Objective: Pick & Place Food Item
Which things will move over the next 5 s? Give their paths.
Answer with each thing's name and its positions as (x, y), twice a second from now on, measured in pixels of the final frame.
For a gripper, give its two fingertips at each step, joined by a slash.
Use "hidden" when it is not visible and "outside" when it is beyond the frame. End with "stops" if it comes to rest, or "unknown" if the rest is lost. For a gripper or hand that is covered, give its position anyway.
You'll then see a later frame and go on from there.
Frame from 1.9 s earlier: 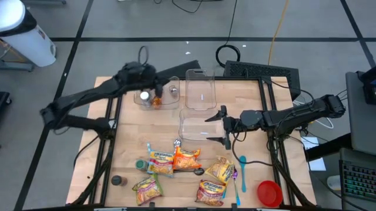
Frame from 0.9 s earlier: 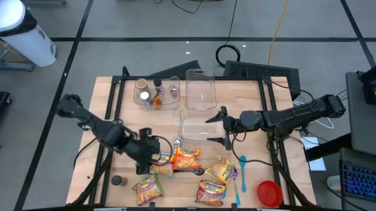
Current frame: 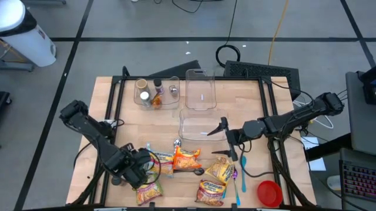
robot's left gripper: (137, 159)/(141, 169) (138, 159)/(141, 169) (139, 158)/(143, 168) (139, 159)/(143, 167) (140, 145)/(144, 151) (151, 126)/(155, 133) (158, 99)/(161, 105) (162, 81)/(162, 82) (152, 111)/(157, 118) (152, 121)/(160, 128) (153, 124)/(161, 131)

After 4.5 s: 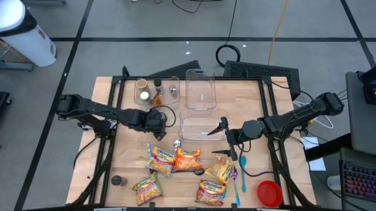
green-lidded spice jar: (159, 121) (159, 121) (159, 121) (159, 121) (159, 121) (159, 119) (159, 119) (160, 118) (162, 126) (166, 137) (173, 140)
robot's left gripper: (152, 121)/(160, 128) (153, 124)/(161, 131) (153, 126)/(157, 130) (158, 126)/(164, 130) (157, 118)/(168, 121) (147, 127)/(157, 131) (152, 123)/(162, 127) (154, 120)/(163, 124) (157, 127)/(162, 130) (157, 136)/(161, 143) (166, 139)/(168, 147)
robot's right gripper: (212, 152)/(208, 135) (211, 152)/(208, 135) (211, 152)/(208, 135) (211, 152)/(208, 135) (211, 152)/(208, 135) (211, 152)/(208, 135) (211, 152)/(208, 135) (211, 152)/(208, 135) (211, 152)/(208, 135) (204, 152)/(200, 135) (184, 146)/(181, 131)

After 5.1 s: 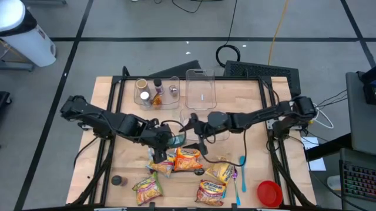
green-lidded spice jar: (175, 141) (183, 136) (190, 131) (197, 127) (199, 126) (199, 125) (198, 125) (191, 117) (171, 94) (162, 84) (165, 89)
robot's left gripper: (167, 139)/(169, 147) (169, 139)/(171, 147) (169, 126)/(173, 141) (171, 107)/(180, 123) (186, 110)/(189, 127) (191, 113)/(193, 129) (192, 116)/(194, 129) (187, 114)/(188, 123) (163, 86)/(168, 94) (156, 75)/(161, 79) (160, 83)/(165, 87)
robot's right gripper: (183, 147)/(179, 132) (182, 146)/(180, 137) (190, 142)/(189, 135) (204, 131)/(203, 123) (204, 132)/(203, 123) (204, 131)/(202, 123) (203, 132)/(201, 123) (202, 130)/(200, 119) (202, 139)/(198, 125) stops

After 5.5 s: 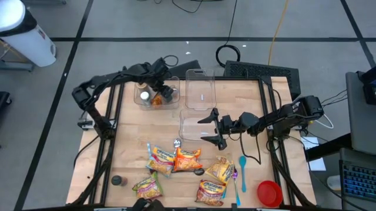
robot's left gripper: (162, 90)/(167, 94) (162, 91)/(169, 97) (162, 91)/(170, 97) (149, 96)/(156, 103) (134, 135)/(140, 145) (115, 172)/(126, 178) (109, 179)/(121, 183) (110, 177)/(123, 181) (111, 177)/(123, 181) (112, 172)/(125, 177) (119, 176)/(130, 182)

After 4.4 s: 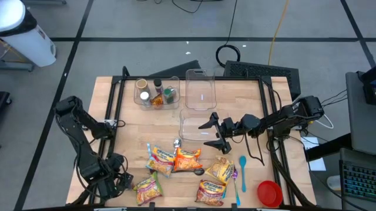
brown spice jar with black lid: hidden hidden hidden hidden (132, 171) (149, 127) (158, 91) (165, 86) (165, 88) (165, 91) (165, 93)
robot's left gripper: (111, 173)/(124, 178) (117, 173)/(129, 179) (116, 181)/(128, 186) (118, 183)/(126, 186) (124, 166)/(131, 171) (144, 125)/(149, 131) (156, 86)/(161, 92) (155, 78)/(160, 83) (155, 83)/(160, 89) (159, 89)/(163, 94) (162, 90)/(166, 95)

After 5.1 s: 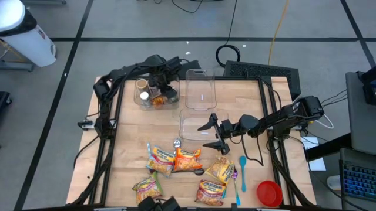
robot's left gripper: (161, 91)/(165, 96) (160, 93)/(165, 99) (157, 91)/(164, 99) (151, 81)/(158, 90) (135, 93)/(137, 106) (142, 109)/(141, 122) (144, 115)/(142, 129) (139, 116)/(136, 130) (144, 119)/(142, 133) (147, 120)/(145, 133) (147, 120)/(146, 133)
robot's right gripper: (202, 144)/(198, 130) (202, 144)/(198, 130) (202, 144)/(198, 130) (202, 145)/(197, 130) (202, 145)/(197, 130) (202, 145)/(197, 130) (202, 145)/(197, 131) (202, 145)/(197, 131) (202, 145)/(197, 131) (210, 158)/(201, 145) (222, 164)/(221, 149)

